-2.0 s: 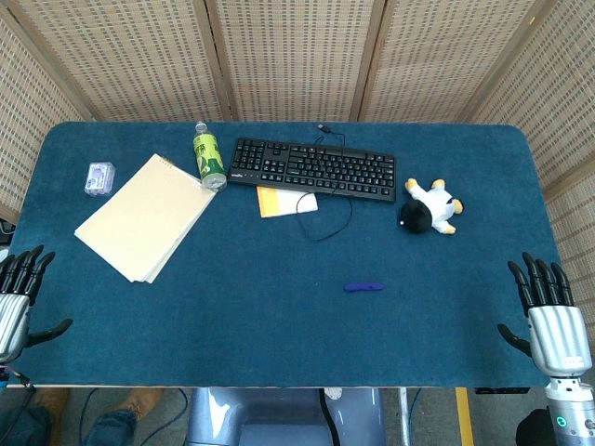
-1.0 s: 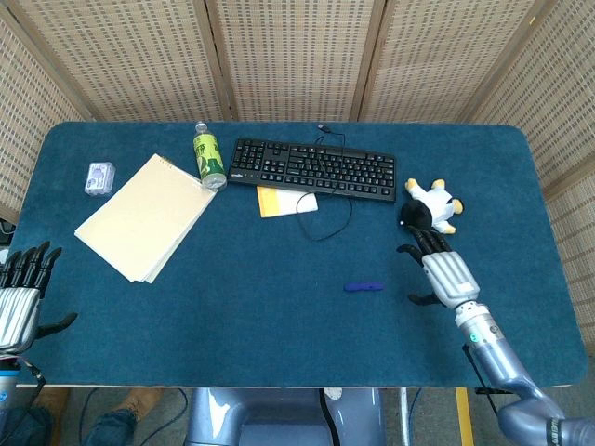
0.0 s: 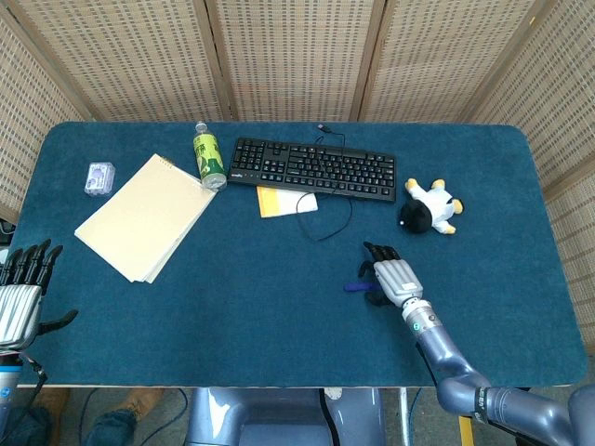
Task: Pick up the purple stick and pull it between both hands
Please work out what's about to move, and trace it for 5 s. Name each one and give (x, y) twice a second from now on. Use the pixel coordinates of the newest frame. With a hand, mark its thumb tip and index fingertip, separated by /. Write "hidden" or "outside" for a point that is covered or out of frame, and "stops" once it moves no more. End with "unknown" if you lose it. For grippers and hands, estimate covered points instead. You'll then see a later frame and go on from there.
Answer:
purple putty stick: (364, 287) (364, 287) (364, 287) (363, 288) (330, 277) (294, 258) (276, 260) (275, 263) (279, 263) (283, 261) (285, 261)
left robot hand: (77, 311)/(62, 246) (77, 311)/(62, 246) (77, 311)/(63, 246) (79, 311)/(64, 246) (97, 302)/(94, 237) (151, 283)/(169, 226) (212, 275)/(233, 238) (248, 276)/(263, 253) (263, 273)/(273, 256) (271, 269)/(280, 256) (273, 269)/(282, 257)
right robot hand: (366, 295)/(360, 275) (367, 293)/(363, 280) (370, 292)/(366, 282) (369, 291)/(366, 282) (336, 281)/(333, 270) (301, 263)/(299, 253) (281, 264)/(280, 254) (280, 267)/(279, 257) (285, 267)/(284, 256) (290, 264)/(289, 254) (292, 264)/(291, 254)

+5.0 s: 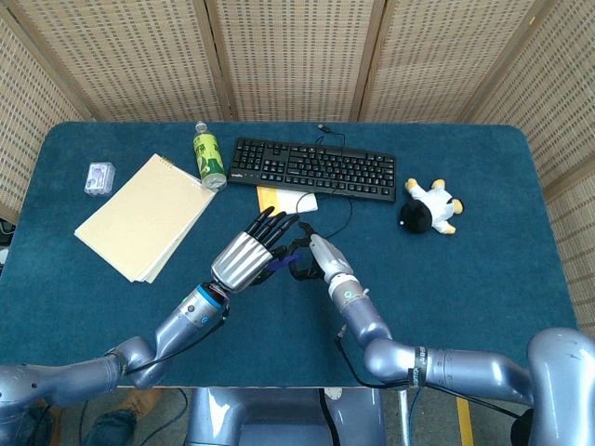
purple putty stick: (285, 261) (290, 260) (291, 260) (293, 259) (297, 256) (297, 250) (284, 232) (255, 213) (225, 199) (226, 199) (64, 161)
left robot hand: (273, 269)/(282, 257) (278, 270)/(286, 258) (281, 270)/(288, 258) (281, 267)/(287, 256) (278, 262)/(284, 252) (265, 251)/(270, 242) (220, 217)/(225, 206) (144, 179)/(145, 168) (66, 153)/(65, 142) (20, 148)/(19, 137) (5, 146)/(2, 135)
right robot hand: (292, 264)/(291, 254) (297, 263)/(296, 253) (298, 263)/(297, 252) (300, 262)/(299, 252) (304, 261)/(303, 250) (319, 259)/(317, 248) (340, 257)/(339, 247) (359, 256)/(359, 246) (382, 255)/(381, 244) (429, 257)/(428, 247) (487, 279)/(484, 269)

